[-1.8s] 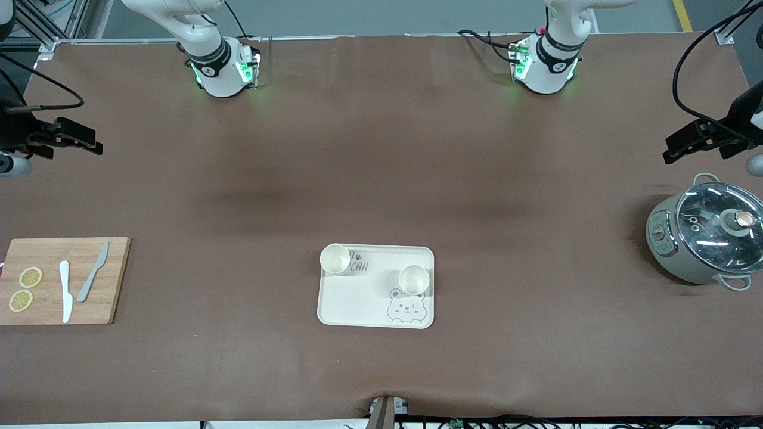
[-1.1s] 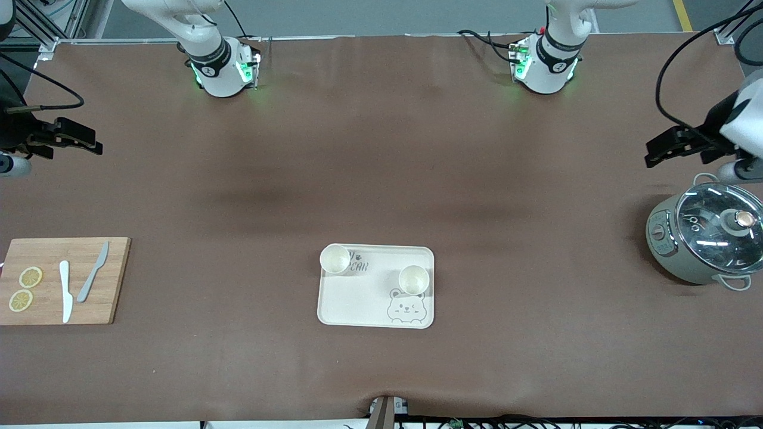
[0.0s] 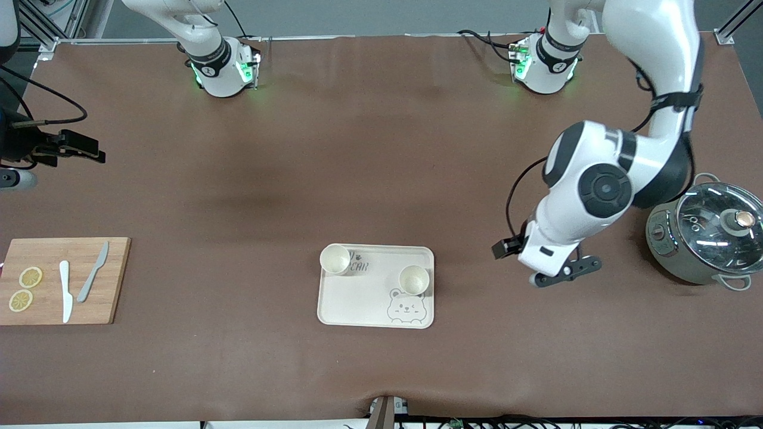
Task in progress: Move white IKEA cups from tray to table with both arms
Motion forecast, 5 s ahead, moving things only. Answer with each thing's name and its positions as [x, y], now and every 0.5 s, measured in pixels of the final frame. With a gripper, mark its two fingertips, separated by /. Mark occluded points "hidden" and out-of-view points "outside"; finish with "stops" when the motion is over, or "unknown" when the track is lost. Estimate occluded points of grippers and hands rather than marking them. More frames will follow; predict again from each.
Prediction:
white cup: [412, 280] [412, 280] [412, 280] [412, 279] [412, 278] [421, 279] [469, 265] [517, 252] [536, 243] [549, 236] [553, 230]
robot's left gripper: [501, 255]/[538, 243] [454, 286]/[486, 272] [420, 288]/[448, 276] [413, 280]/[433, 273] [422, 276]/[423, 276] [431, 278]/[432, 278] [492, 275]/[493, 274] [534, 250]/[535, 249] [548, 243]/[549, 243] [560, 236]/[561, 236] [564, 230]/[565, 230]
robot's right gripper: [59, 162]/[103, 158] [56, 167]/[99, 164] [62, 186]/[103, 185] [79, 205]/[117, 205] [121, 213]/[155, 220] [168, 219]/[198, 232] [221, 225]/[249, 242] [265, 231]/[290, 252] [305, 236]/[327, 258] [323, 244]/[335, 256] [330, 254]/[331, 254]

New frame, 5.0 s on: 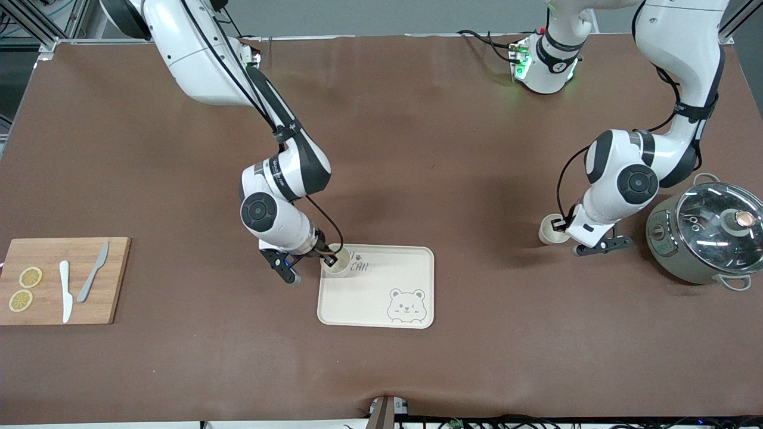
white cup: [335, 259] [318, 259] [292, 253] [260, 243] [226, 233] [194, 226] [183, 223] stops
robot's left gripper: [564, 230]/[565, 230] [567, 239]/[568, 239] [560, 243]/[571, 241] [558, 250]/[591, 243] [566, 252]/[602, 245] [584, 252]/[624, 245] [609, 237]/[653, 230] [631, 206]/[679, 197] [650, 183]/[702, 174] [646, 178]/[698, 170] [648, 152]/[702, 146]
robot's right gripper: [330, 254]/[331, 254] [316, 252]/[316, 253] [283, 250]/[284, 250] [252, 240]/[253, 240] [215, 231]/[215, 231] [180, 226]/[180, 226] [169, 221]/[170, 221] [162, 218]/[178, 219] [149, 212]/[177, 213] [122, 217]/[153, 217] [76, 213]/[113, 211]

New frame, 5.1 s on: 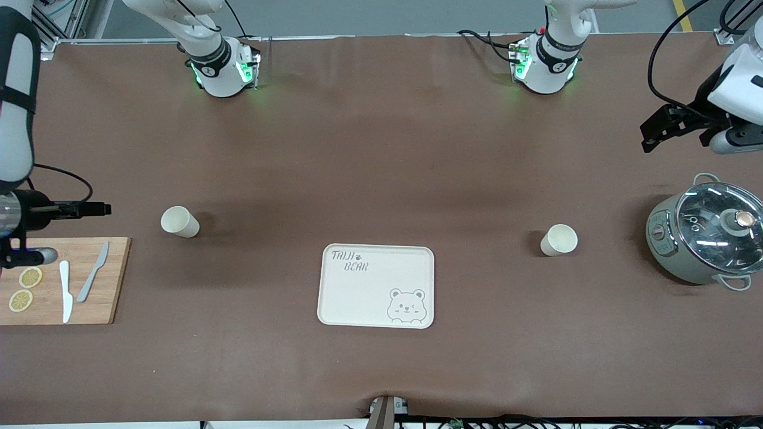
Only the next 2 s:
robot's right gripper: [71, 211]/[109, 210] [49, 192]/[95, 185] [40, 173]/[88, 163] [40, 158]/[91, 148] [35, 155]/[86, 146]

